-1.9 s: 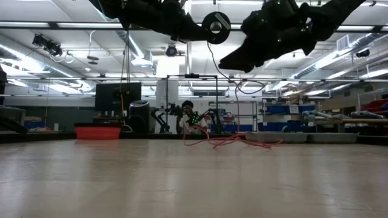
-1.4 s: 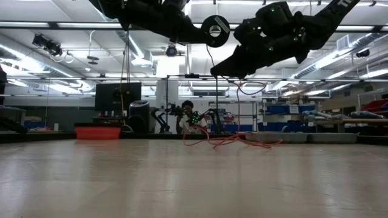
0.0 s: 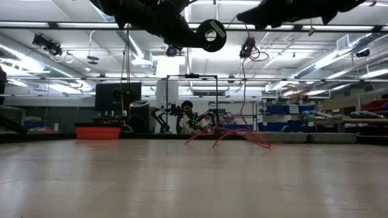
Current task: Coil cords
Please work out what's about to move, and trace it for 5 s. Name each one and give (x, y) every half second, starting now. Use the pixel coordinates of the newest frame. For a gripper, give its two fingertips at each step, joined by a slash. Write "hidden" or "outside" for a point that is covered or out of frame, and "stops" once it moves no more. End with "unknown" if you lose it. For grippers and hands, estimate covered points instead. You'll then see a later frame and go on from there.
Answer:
black spool: (211, 36) (209, 23) (206, 15) (205, 8) (206, 1) (210, 1) (212, 1) stops
red cord: (241, 113) (236, 110) (232, 109) (225, 111) (217, 113) (217, 114) (224, 120) (225, 126) stops
robot's left gripper: (207, 48)/(207, 48) (206, 32)/(206, 32) (204, 19)/(204, 19) (208, 10)/(208, 10) outside outside outside (217, 2)/(217, 2) (217, 2)/(217, 2) (217, 2)/(217, 2) (216, 7)/(216, 7)
robot's right gripper: (239, 16)/(239, 16) (216, 9)/(216, 9) (199, 14)/(198, 14) (199, 15)/(196, 16) (200, 14)/(198, 17) (204, 37)/(202, 39) (208, 55)/(207, 57) (213, 72)/(212, 73) (215, 82)/(214, 82) (216, 85)/(216, 86) (221, 83)/(220, 84)

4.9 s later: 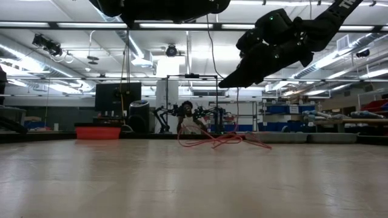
black spool: (215, 2) (215, 2) (215, 6) (210, 26) (204, 44) (205, 36) (206, 24) (209, 8) (211, 5) (210, 18) (208, 27)
red cord: (226, 126) (228, 127) (235, 128) (247, 121) (248, 112) (233, 106) (211, 101) (208, 105) (218, 111) (224, 116) (214, 117)
robot's left gripper: (216, 7)/(216, 7) (216, 7)/(216, 7) (216, 9)/(216, 9) (211, 38)/(211, 38) (201, 57)/(201, 57) (202, 41)/(202, 41) (202, 31)/(202, 31) (209, 13)/(209, 13) (215, 0)/(215, 0) (210, 33)/(210, 33) (208, 37)/(208, 37)
robot's right gripper: (220, 85)/(220, 86) (223, 81)/(222, 81) (231, 90)/(231, 90) (249, 70)/(249, 70) (246, 36)/(246, 36) (223, 16)/(223, 16) (200, 25)/(200, 25) (196, 25)/(196, 25) (200, 45)/(200, 45) (225, 56)/(224, 56) (235, 25)/(232, 27)

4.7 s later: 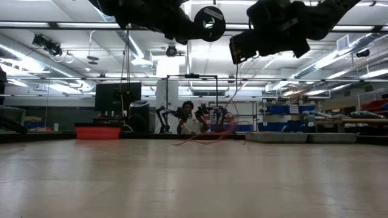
black spool: (209, 24) (208, 28) (212, 20) (212, 14) (212, 8) (212, 3) (211, 3) (212, 7) (204, 36) (201, 37) (199, 33)
red cord: (224, 116) (207, 118) (207, 117) (206, 114) (204, 110) (204, 107) (209, 106) (217, 111) (237, 101) (235, 87) (226, 73)
robot's left gripper: (209, 35)/(209, 35) (207, 39)/(207, 39) (212, 32)/(212, 31) (216, 20)/(216, 20) (216, 18)/(216, 18) (217, 9)/(217, 9) (217, 6)/(217, 6) (215, 16)/(215, 16) (204, 46)/(204, 46) (203, 45)/(203, 45) (195, 37)/(195, 36)
robot's right gripper: (235, 40)/(232, 41) (226, 41)/(225, 42) (220, 67)/(218, 70) (206, 71)/(206, 73) (204, 61)/(204, 63) (204, 61)/(204, 62) (199, 53)/(200, 54) (210, 66)/(210, 66) (234, 46)/(234, 46) (231, 19)/(231, 19) (218, 3)/(218, 3)

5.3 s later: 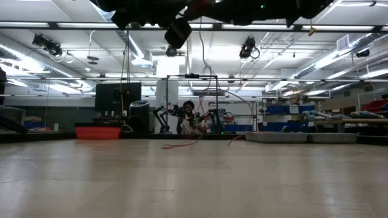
black spool: (198, 6) (200, 6) (209, 22) (204, 43) (199, 47) (201, 45) (201, 44) (202, 42) (203, 39) (204, 38) (205, 36)
red cord: (208, 91) (210, 107) (215, 119) (215, 124) (212, 126) (210, 125) (209, 125) (207, 125) (206, 125) (202, 123) (200, 122)
robot's left gripper: (187, 2)/(187, 2) (194, 7)/(194, 7) (208, 35)/(208, 35) (202, 52)/(202, 52) (197, 58)/(197, 58) (198, 57)/(198, 57) (200, 54)/(200, 55) (200, 54)/(200, 54) (202, 51)/(202, 51) (202, 50)/(202, 50) (204, 47)/(204, 47)
robot's right gripper: (198, 11)/(198, 11) (192, 19)/(192, 19) (200, 50)/(200, 50) (210, 66)/(210, 66) (220, 70)/(219, 70) (214, 97)/(213, 98) (209, 108)/(209, 108) (210, 114)/(210, 113) (211, 116)/(211, 115) (208, 113)/(209, 112) (202, 113)/(202, 112)

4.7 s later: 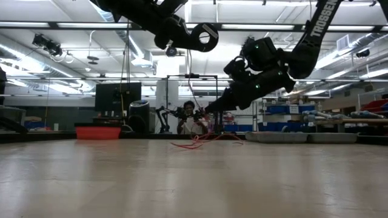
black spool: (204, 38) (205, 36) (205, 34) (206, 32) (207, 28) (207, 28) (199, 46) (190, 52) (183, 55) (184, 47) (185, 40)
red cord: (202, 122) (199, 122) (199, 121) (199, 120) (199, 119) (201, 120) (215, 119) (233, 95) (245, 77) (227, 79) (210, 81)
robot's left gripper: (203, 49)/(203, 49) (204, 47)/(204, 48) (204, 47)/(204, 47) (205, 45)/(205, 45) (207, 40)/(207, 40) (207, 40)/(207, 40) (198, 56)/(198, 56) (185, 61)/(185, 61) (179, 67)/(179, 67) (181, 64)/(181, 64) (181, 54)/(181, 54)
robot's right gripper: (206, 110)/(206, 109) (199, 112)/(200, 112) (198, 108)/(199, 108) (197, 106)/(198, 106) (196, 110)/(197, 109) (198, 114)/(198, 113) (222, 115)/(222, 115) (230, 82)/(230, 82) (237, 36)/(237, 36) (239, 4)/(239, 4) outside

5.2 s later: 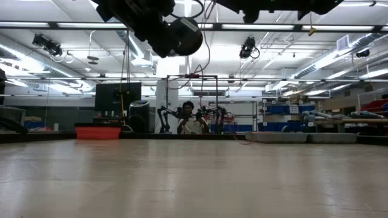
black spool: (186, 36) (192, 13) hidden hidden hidden hidden hidden hidden hidden hidden (199, 15)
red cord: (203, 82) (187, 92) (187, 102) (191, 104) (198, 105) (206, 107) (209, 107) (209, 108) (209, 108) (215, 109) (226, 111)
robot's left gripper: (178, 46)/(178, 45) (180, 26)/(180, 26) outside outside outside outside outside outside outside (202, 6)/(201, 6) (198, 26)/(198, 25)
robot's right gripper: outside (192, 14)/(192, 14) (186, 22)/(186, 22) (186, 31)/(186, 31) (198, 46)/(197, 46) (210, 38)/(209, 39) (215, 55)/(212, 57) (204, 55)/(201, 58) (204, 61)/(203, 62) (211, 59)/(211, 59) (239, 51)/(239, 51)

